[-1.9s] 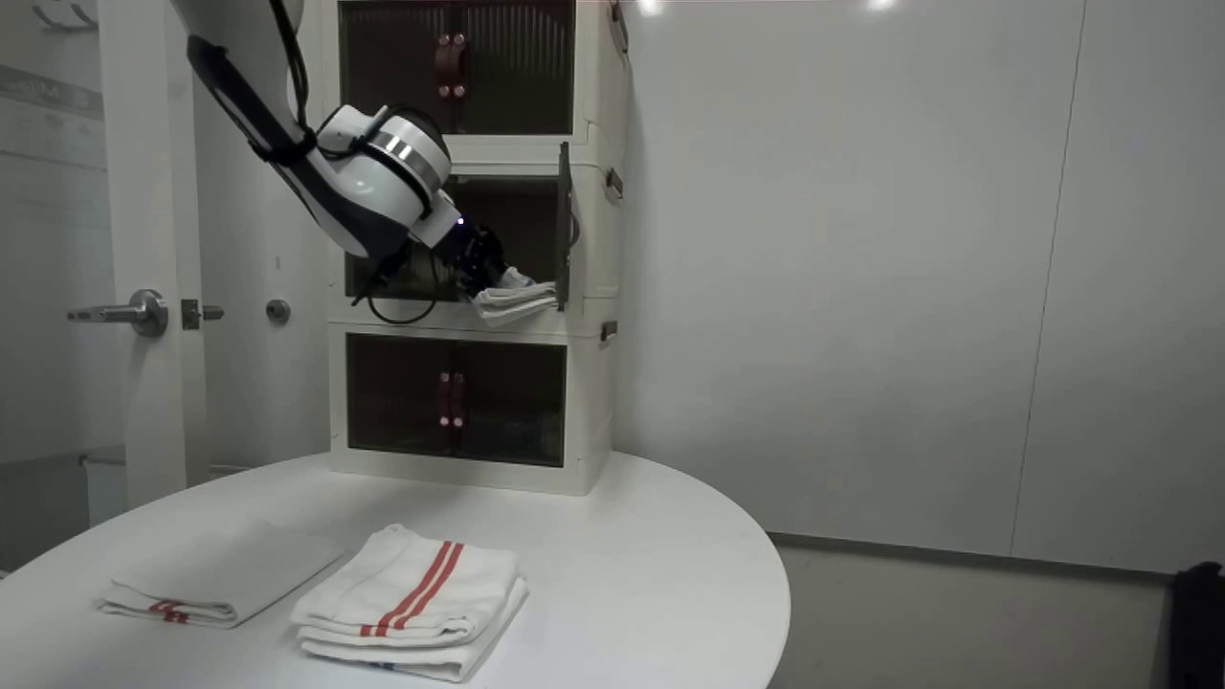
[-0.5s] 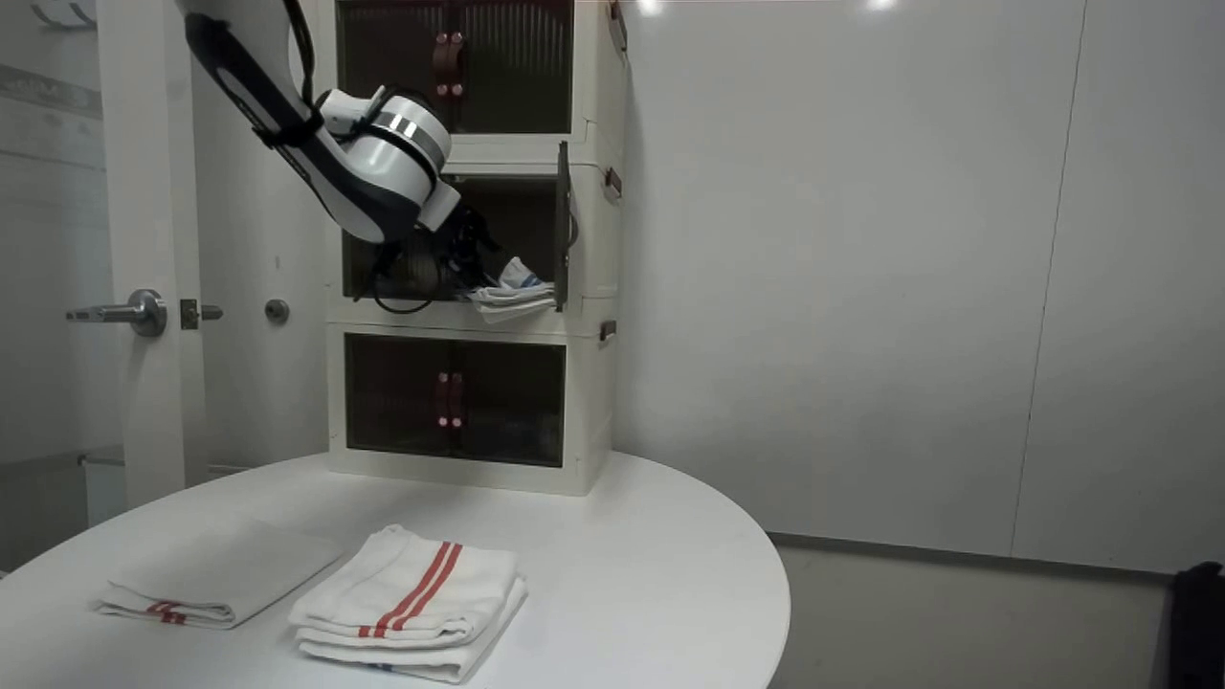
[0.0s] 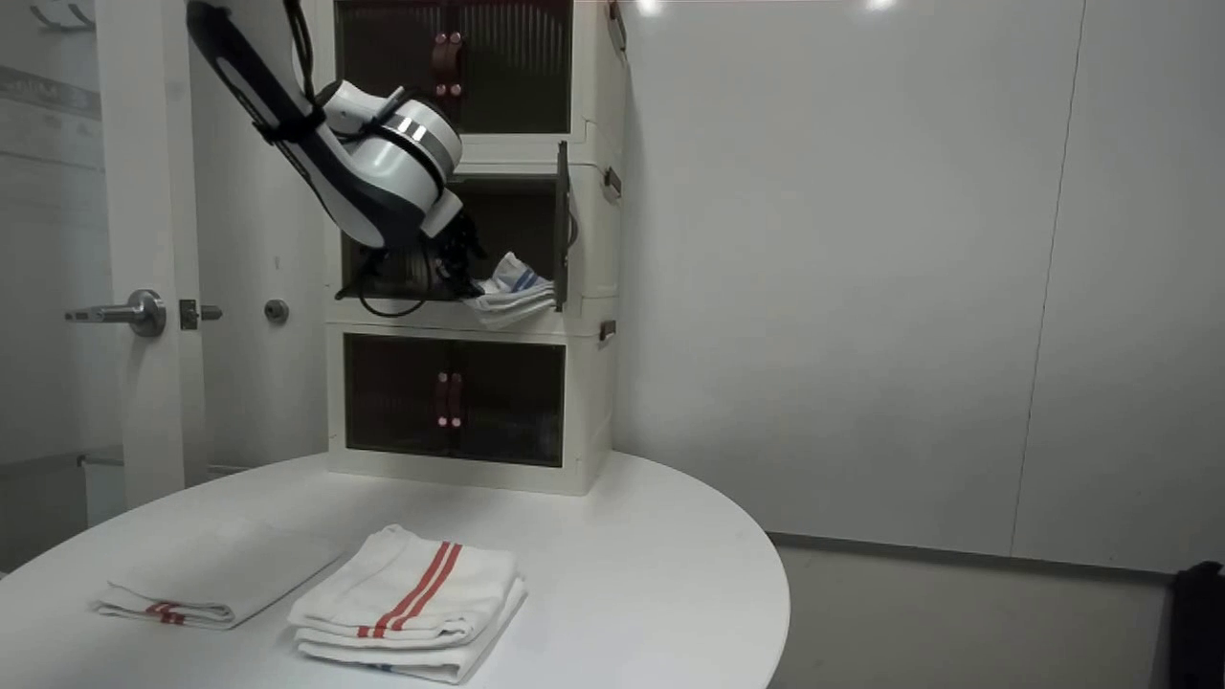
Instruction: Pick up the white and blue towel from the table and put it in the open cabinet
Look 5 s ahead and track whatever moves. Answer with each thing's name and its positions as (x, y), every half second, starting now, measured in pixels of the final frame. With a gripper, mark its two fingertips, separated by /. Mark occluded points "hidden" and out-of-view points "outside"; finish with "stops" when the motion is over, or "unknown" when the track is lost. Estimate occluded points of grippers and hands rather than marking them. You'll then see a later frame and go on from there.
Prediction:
gripper: (480, 298)/(482, 260) (470, 302)/(477, 265) (492, 292)/(501, 256) (493, 288)/(507, 250) (460, 316)/(484, 273) (464, 303)/(480, 256) (478, 341)/(493, 291) (480, 340)/(495, 289) (481, 309)/(484, 257) (499, 284)/(497, 234) (503, 274)/(504, 242)

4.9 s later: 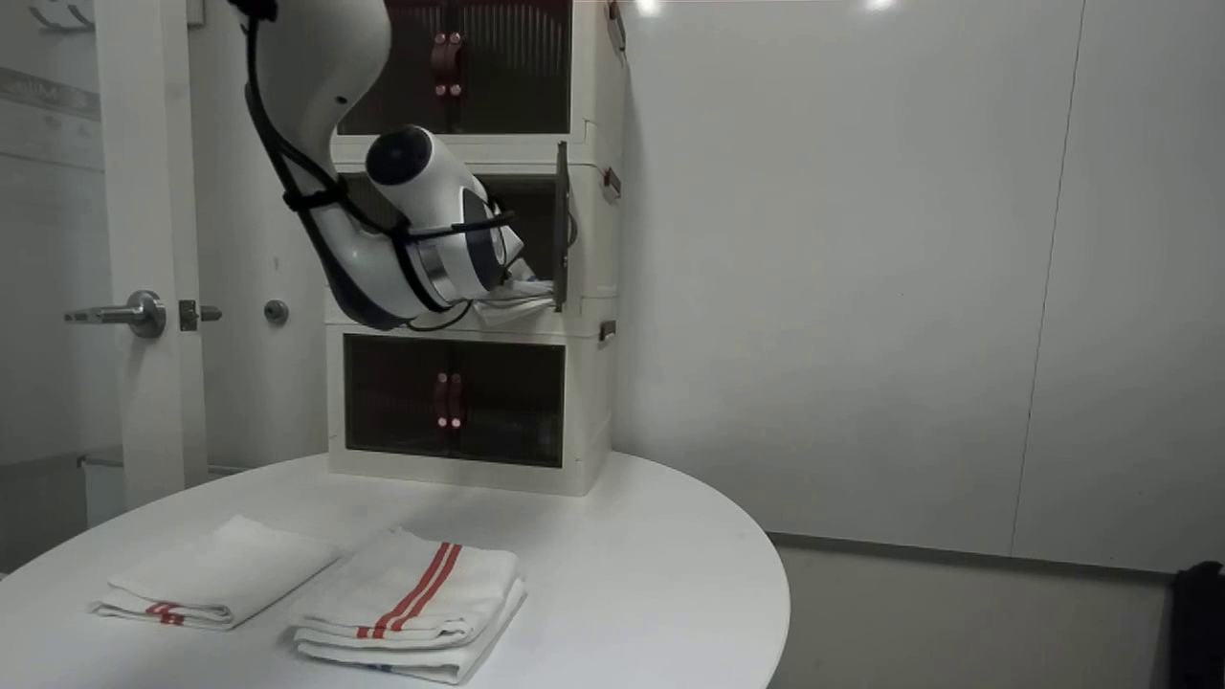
gripper: (502, 276)/(504, 239) (502, 278)/(504, 256) (449, 317)/(450, 270) (446, 347)/(451, 301) (489, 336)/(502, 292) (516, 317)/(525, 291) (526, 298)/(528, 293) (534, 271)/(536, 266) (537, 261)/(539, 256) (539, 259)/(540, 254) (551, 255)/(551, 250)

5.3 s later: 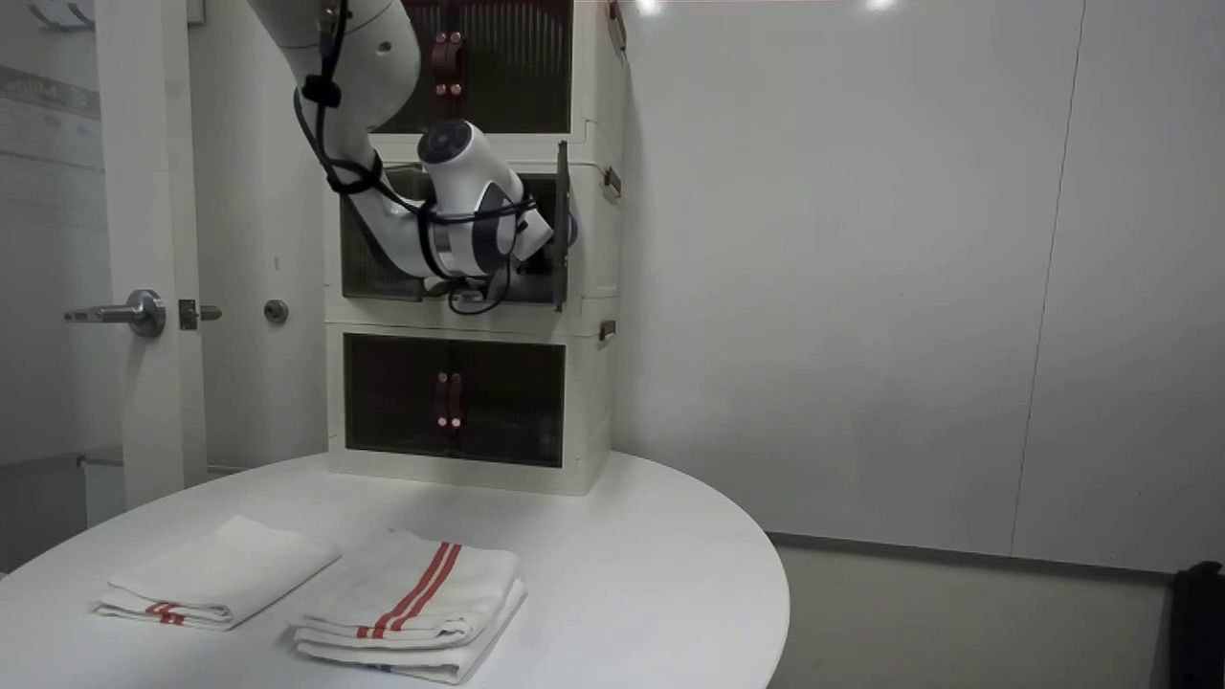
gripper: (546, 268)/(548, 250) (535, 285)/(535, 243) (526, 296)/(525, 253) (542, 269)/(536, 229) (538, 204)/(520, 179) (489, 141)/(458, 135) (400, 164)/(361, 160) (365, 197)/(321, 190) (320, 196)/(265, 188) (281, 144)/(219, 159) (243, 40)/(142, 65)

